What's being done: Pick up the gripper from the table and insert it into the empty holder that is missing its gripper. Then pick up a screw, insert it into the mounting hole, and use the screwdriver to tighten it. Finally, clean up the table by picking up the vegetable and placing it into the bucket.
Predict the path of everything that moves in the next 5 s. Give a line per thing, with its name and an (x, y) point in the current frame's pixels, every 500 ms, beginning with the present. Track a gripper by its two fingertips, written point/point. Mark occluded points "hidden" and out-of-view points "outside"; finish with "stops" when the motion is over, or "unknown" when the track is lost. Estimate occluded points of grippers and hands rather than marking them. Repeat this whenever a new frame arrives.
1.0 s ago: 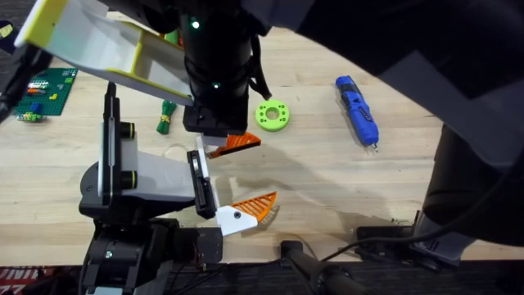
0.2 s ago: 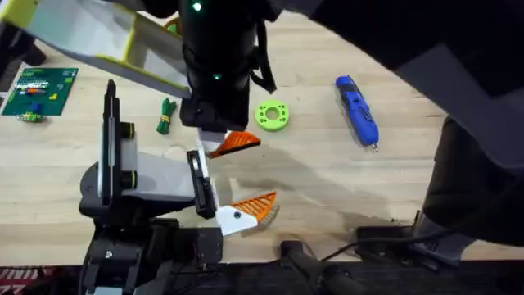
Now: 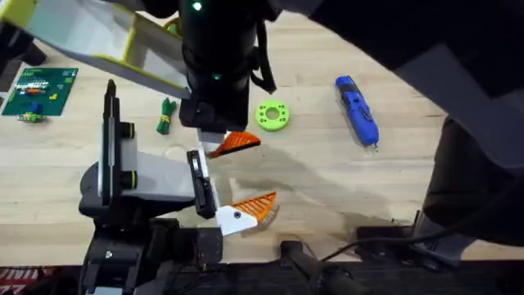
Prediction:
orange toy carrot with green top: (183, 31) (184, 34) (185, 42) (185, 42) (183, 51) (182, 54) (181, 54) (181, 53) (181, 53) hidden hidden
right gripper: (184, 25)/(183, 39) (185, 27)/(183, 42) (187, 35)/(185, 50) (187, 35)/(185, 50) (184, 44)/(183, 59) (183, 48)/(182, 62) (183, 47)/(181, 62) (183, 45)/(181, 63) (183, 42)/(180, 68) (184, 37)/(178, 86) (197, 16)/(187, 72)

